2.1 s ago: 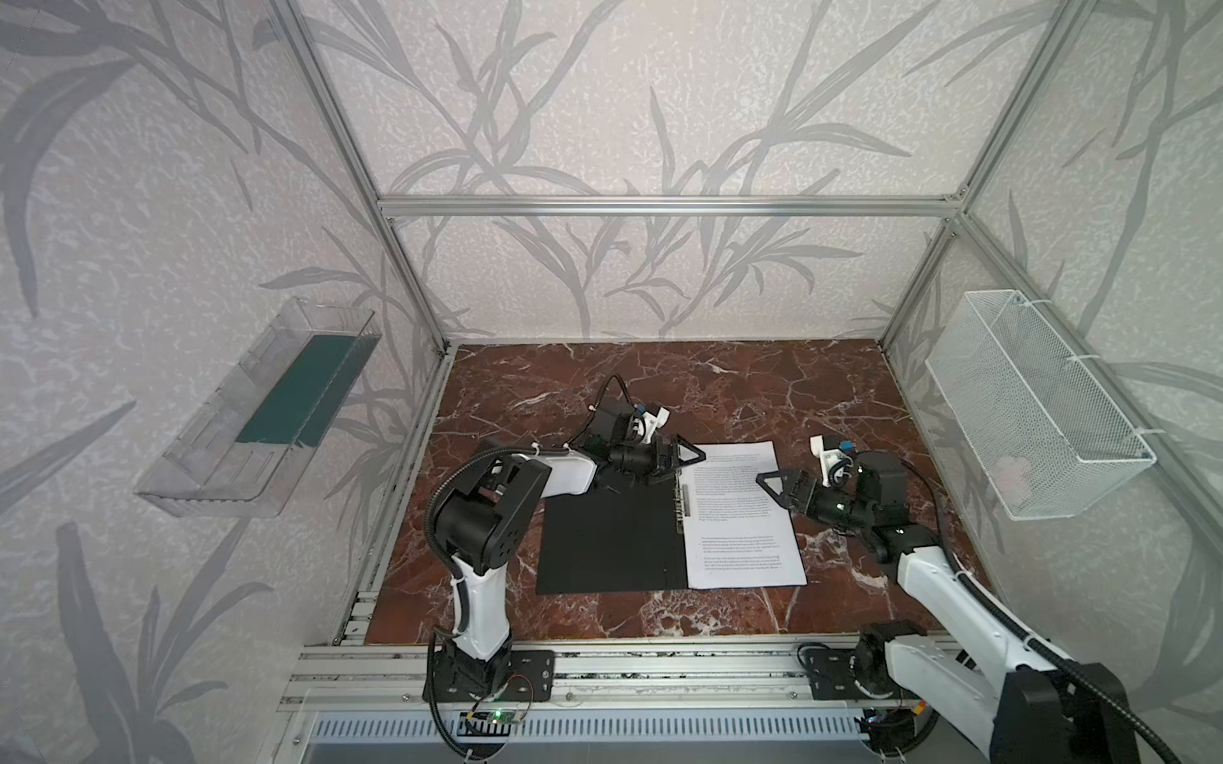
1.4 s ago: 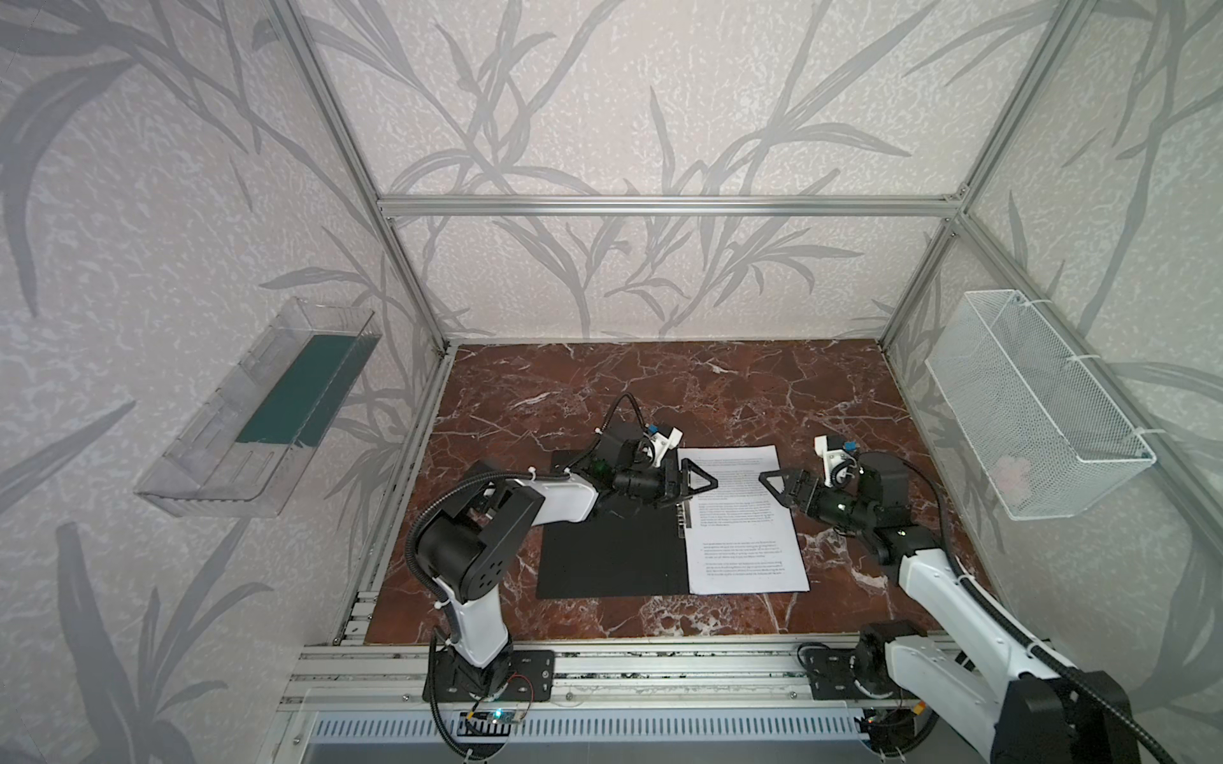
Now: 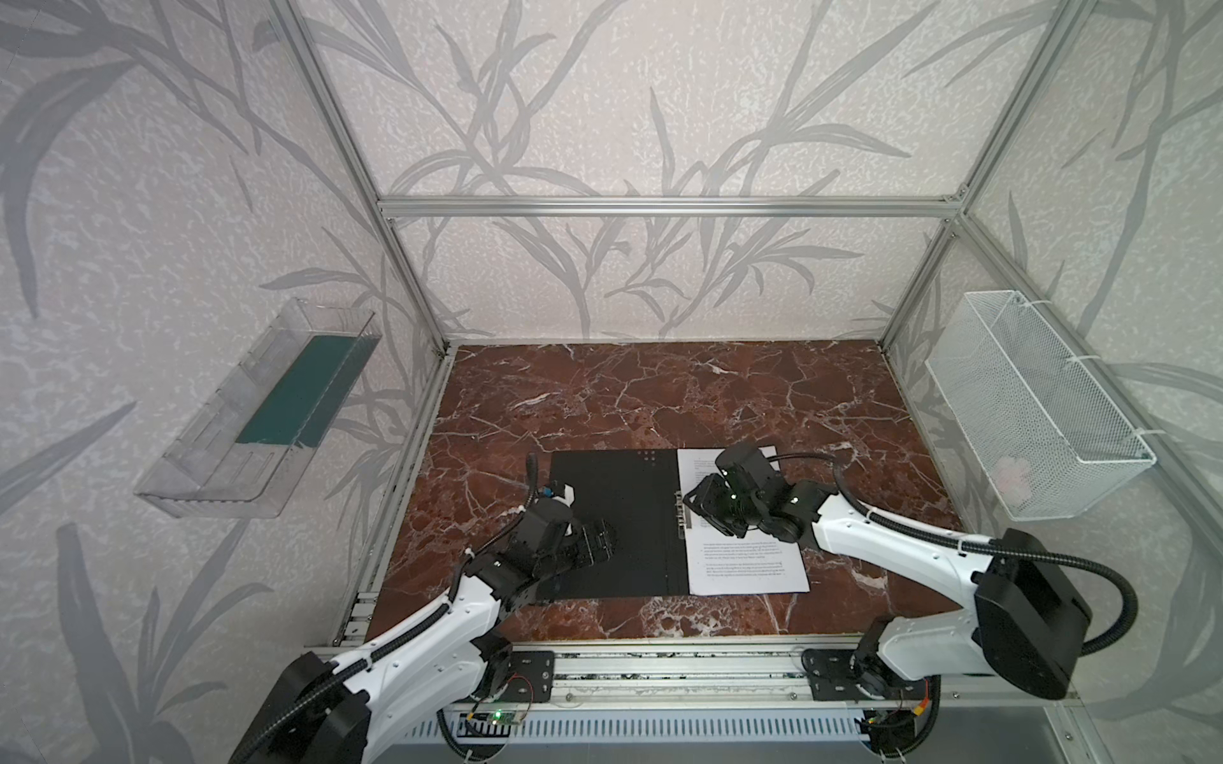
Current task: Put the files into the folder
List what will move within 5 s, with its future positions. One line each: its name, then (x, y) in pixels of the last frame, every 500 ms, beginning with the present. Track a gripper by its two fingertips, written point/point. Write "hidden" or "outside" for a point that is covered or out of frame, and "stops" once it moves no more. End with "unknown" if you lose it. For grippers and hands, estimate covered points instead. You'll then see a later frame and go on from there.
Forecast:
robot's left gripper: (577, 543)/(617, 531) (579, 541)/(618, 527) (582, 538)/(621, 525) (582, 538)/(620, 526) (582, 538)/(620, 526) (581, 539)/(620, 525) (588, 532)/(625, 516) (589, 528)/(626, 511) stops
robot's right gripper: (685, 497)/(702, 510) (680, 496)/(689, 503) (678, 496)/(684, 502) (678, 498)/(682, 502) (680, 503)/(682, 505) (693, 516)/(695, 517) (703, 530)/(704, 531) (699, 524)/(701, 526) stops

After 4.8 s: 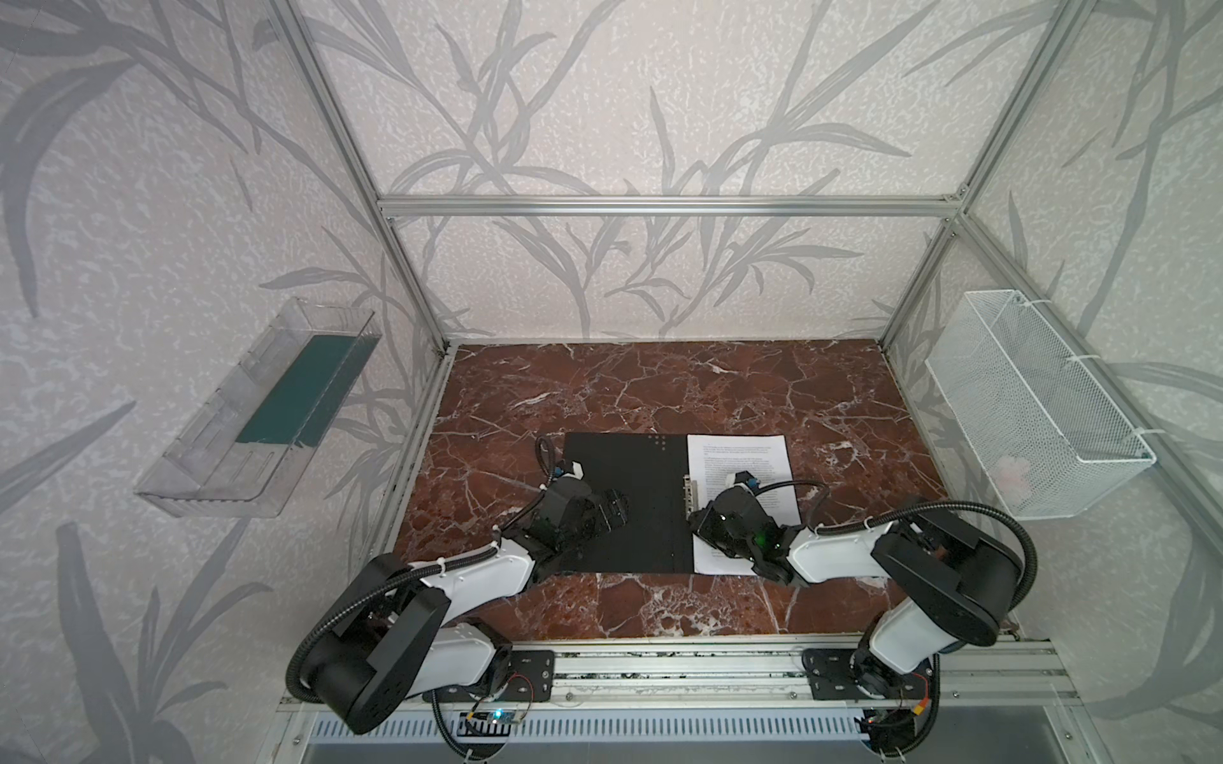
robot's left gripper: (589, 522)/(627, 505) (590, 522)/(628, 505) (590, 522)/(628, 506) (574, 498)/(617, 488) (536, 509)/(578, 488) (554, 494)/(592, 475) (571, 477)/(604, 456) (557, 475)/(595, 454) (540, 469)/(578, 448) (540, 483)/(577, 465) (540, 484)/(576, 468)
robot's right gripper: (695, 520)/(696, 521) (690, 516)/(691, 517) (689, 519)/(698, 524) (718, 465)/(753, 477) (770, 508)/(807, 528) (764, 494)/(797, 517) (759, 489)/(788, 510) stops

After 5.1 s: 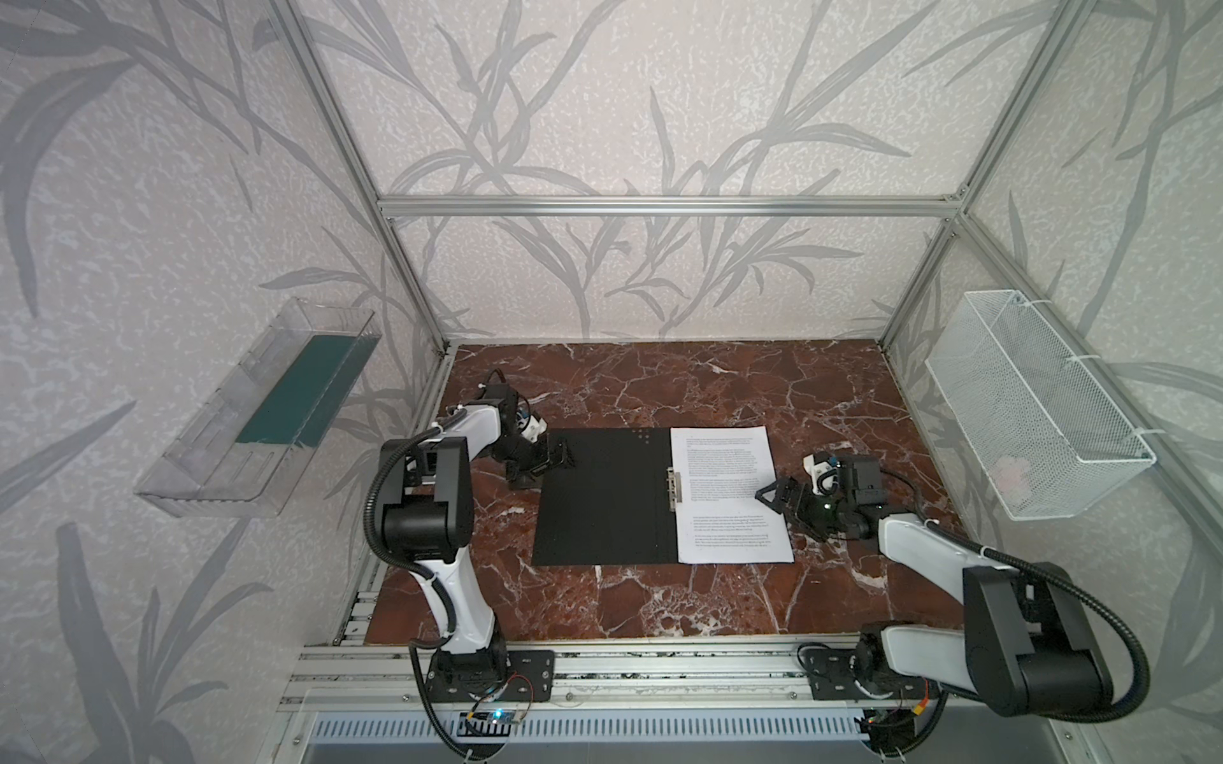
folder with black interior: (661, 495) (654, 487) (654, 487) (654, 487) (654, 487) (658, 479) (654, 471) stops
robot's left gripper: (543, 484)/(578, 467) (560, 472)/(589, 452) (549, 486)/(582, 460) (521, 506)/(557, 478) (523, 513)/(560, 486) (545, 498)/(577, 474) (581, 486)/(609, 465) (575, 480)/(608, 460) (549, 483)/(586, 465) (543, 496)/(580, 476) (546, 498)/(582, 479)
robot's right gripper: (756, 495)/(785, 518) (747, 498)/(777, 517) (748, 501)/(779, 520) (753, 497)/(787, 519) (745, 489)/(778, 511) (747, 478)/(780, 498) (743, 478)/(776, 496) (744, 494)/(783, 506) (677, 466)/(703, 465) (647, 464)/(665, 464) (648, 463)/(657, 463)

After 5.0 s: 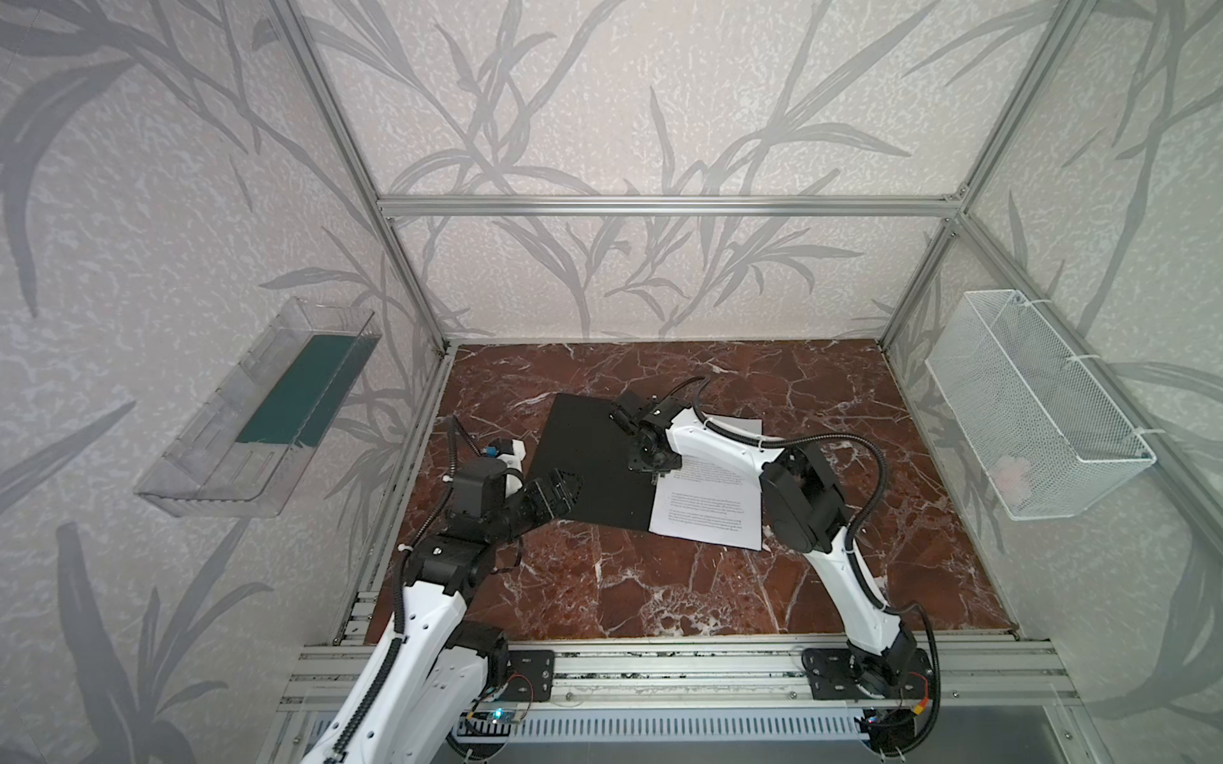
folder with black interior: (648, 470) (648, 470) (663, 468) (676, 464) (678, 474) (673, 467) (679, 469) (693, 474) (707, 481) stops
white printed paper sheets: (709, 478) (709, 478) (726, 474) (741, 472) (743, 481) (721, 486) (714, 483) (713, 483) hidden hidden hidden
robot's left gripper: (546, 498)/(582, 479) (541, 497)/(578, 478) (553, 530)/(581, 504) (560, 537)/(581, 506) (578, 493)/(594, 468) (596, 451)/(620, 447) (629, 484)/(661, 491) (698, 475)/(735, 490) (695, 457)/(734, 461) (480, 448)/(528, 430) (451, 451)/(499, 432)
robot's right gripper: (648, 463)/(657, 463) (654, 464)/(659, 464) (671, 460)/(673, 461) (685, 451)/(687, 452) (685, 462)/(688, 463) (669, 476)/(671, 477) (640, 457)/(670, 464) (746, 405)/(786, 427) (815, 439)/(860, 461) (812, 436)/(858, 452) (825, 447)/(872, 463)

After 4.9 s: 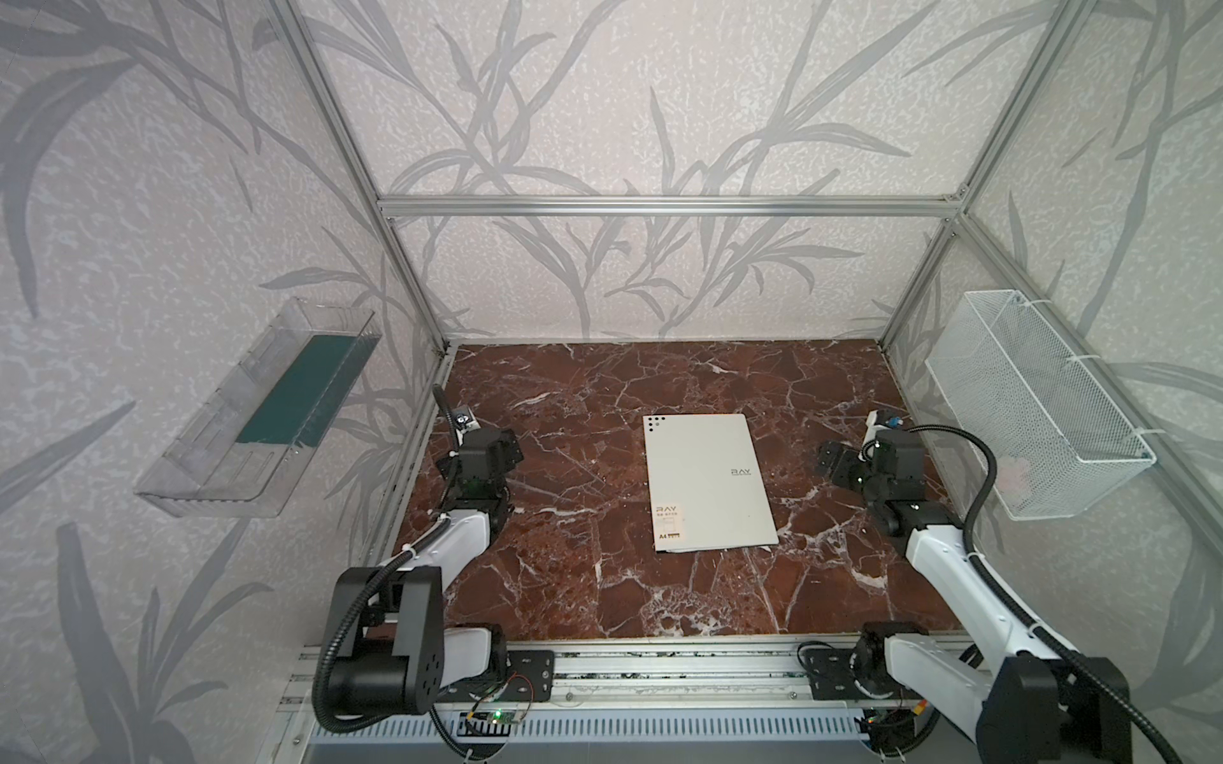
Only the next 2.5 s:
robot's right gripper: (821, 446)/(868, 462) (823, 459)/(871, 470) (792, 459)/(838, 458) (780, 440)/(825, 433) (780, 443)/(825, 435) (779, 457)/(823, 449)

